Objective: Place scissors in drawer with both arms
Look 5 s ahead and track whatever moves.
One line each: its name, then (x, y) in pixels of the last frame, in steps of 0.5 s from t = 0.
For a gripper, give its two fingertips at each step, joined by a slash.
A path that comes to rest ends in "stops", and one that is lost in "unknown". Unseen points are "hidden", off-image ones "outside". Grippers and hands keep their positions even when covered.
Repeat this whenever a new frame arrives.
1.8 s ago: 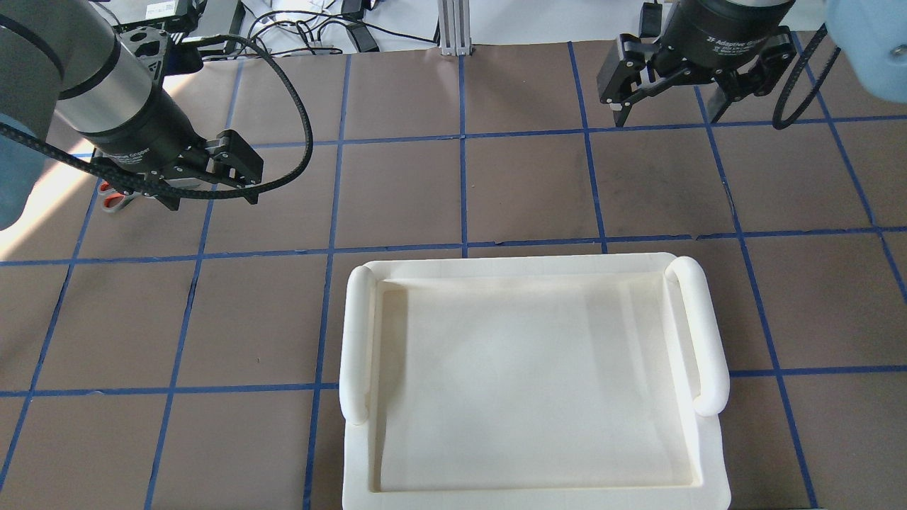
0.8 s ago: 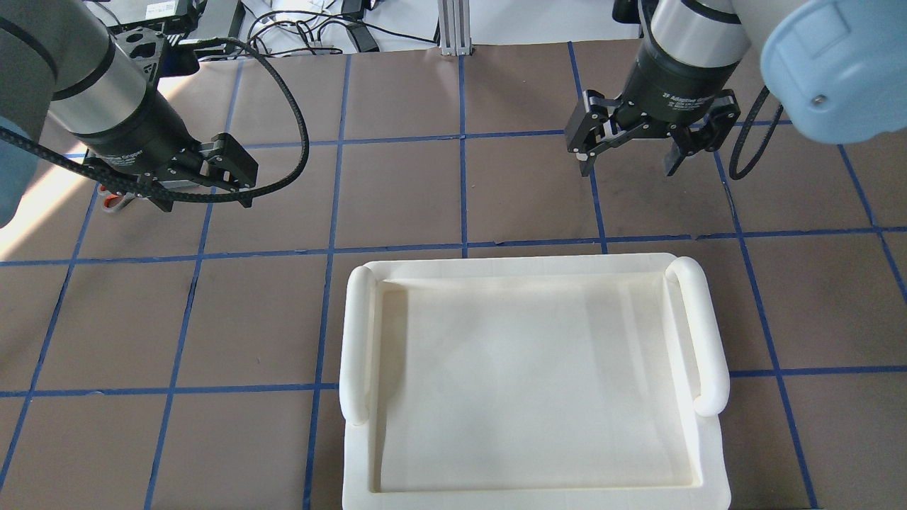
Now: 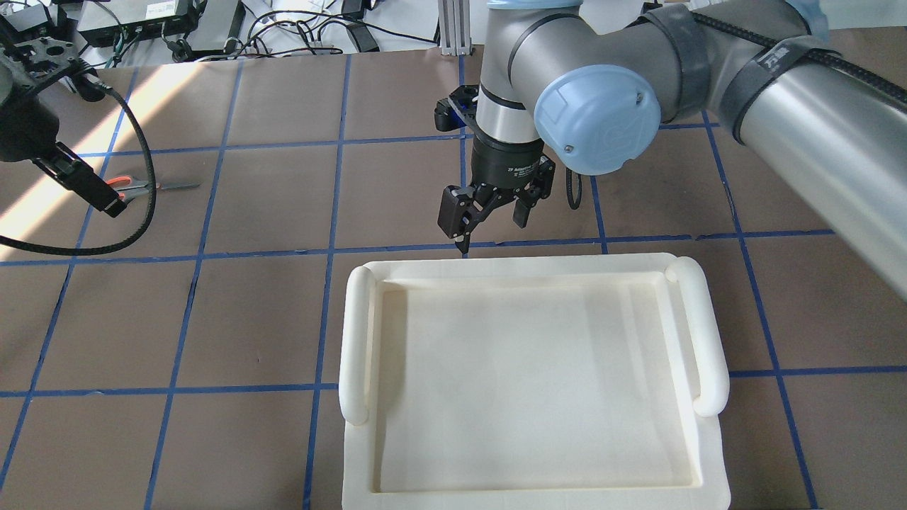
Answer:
orange-handled scissors: (146, 188) (146, 188) (146, 188) (146, 188) (146, 188) (146, 188) (146, 188) (143, 188) (137, 184) (134, 171) (138, 158)
robot's left gripper: (79, 176)/(123, 210) (95, 173)/(115, 214) (108, 175)/(114, 218) (123, 160)/(119, 203) (136, 164)/(131, 203) (150, 169)/(144, 204) (151, 173)/(145, 206) (151, 179)/(146, 204) (147, 178)/(143, 194) (140, 163)/(136, 178) (149, 152)/(145, 168)
robot's right gripper: (464, 247)/(518, 225) (471, 254)/(492, 215) (506, 263)/(499, 223) (514, 282)/(505, 244) (515, 294)/(507, 258) (511, 288)/(503, 254) (505, 280)/(500, 256) (488, 257)/(483, 219) (495, 257)/(491, 219) (503, 271)/(498, 235) (502, 280)/(498, 245)

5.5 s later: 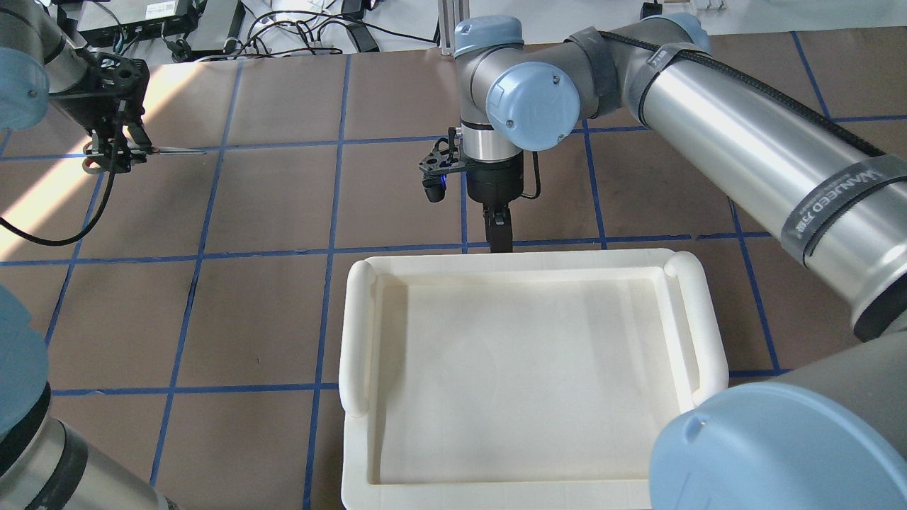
orange-handled scissors: (140, 153) (145, 156) (147, 159) (148, 159) (150, 159) (154, 160) (166, 160) (195, 157) (251, 156) (324, 179) (397, 202)
wooden drawer with white handle: hidden hidden (505, 327) (505, 320) (502, 292) (499, 265) (498, 253) stops
robot's left gripper: (150, 148)/(146, 165) (157, 153)/(153, 170) (158, 153)/(154, 170) (159, 153)/(155, 170) (161, 154)/(157, 171) (163, 155)/(159, 172) (171, 158)/(167, 174) (199, 150)/(197, 167) (261, 144)/(262, 161) (343, 150)/(345, 169) (417, 187)/(419, 207)
robot's right gripper: (502, 279)/(497, 245) (500, 273)/(496, 244) (499, 274)/(496, 241) (495, 264)/(492, 235) (491, 237)/(489, 216) (490, 206)/(488, 185) (487, 191)/(486, 170) (487, 177)/(492, 142) (500, 137)/(523, 94) (550, 149)/(598, 102) (576, 140)/(645, 102)

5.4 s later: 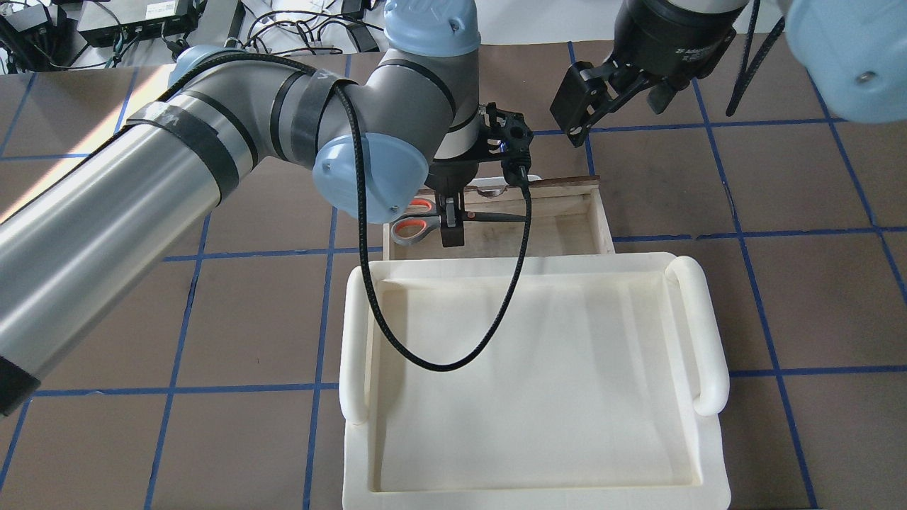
orange-handled scissors: (452, 220) (469, 241) (472, 248) (469, 252) (457, 256) stops
robot's left gripper: (452, 212)/(453, 232) (462, 235)/(464, 256) (466, 240)/(468, 261) (466, 244)/(468, 265) (468, 215)/(479, 267) (439, 162)/(469, 213) (349, 124)/(407, 149) (239, 130)/(309, 130) (168, 143)/(240, 134) (171, 168)/(242, 158) (171, 171)/(242, 162)
robot's right gripper: (575, 138)/(650, 109) (586, 127)/(670, 115) (603, 128)/(690, 115) (602, 127)/(689, 121) (605, 122)/(692, 117) (629, 112)/(715, 112) (620, 122)/(706, 122) (604, 126)/(689, 124) stops

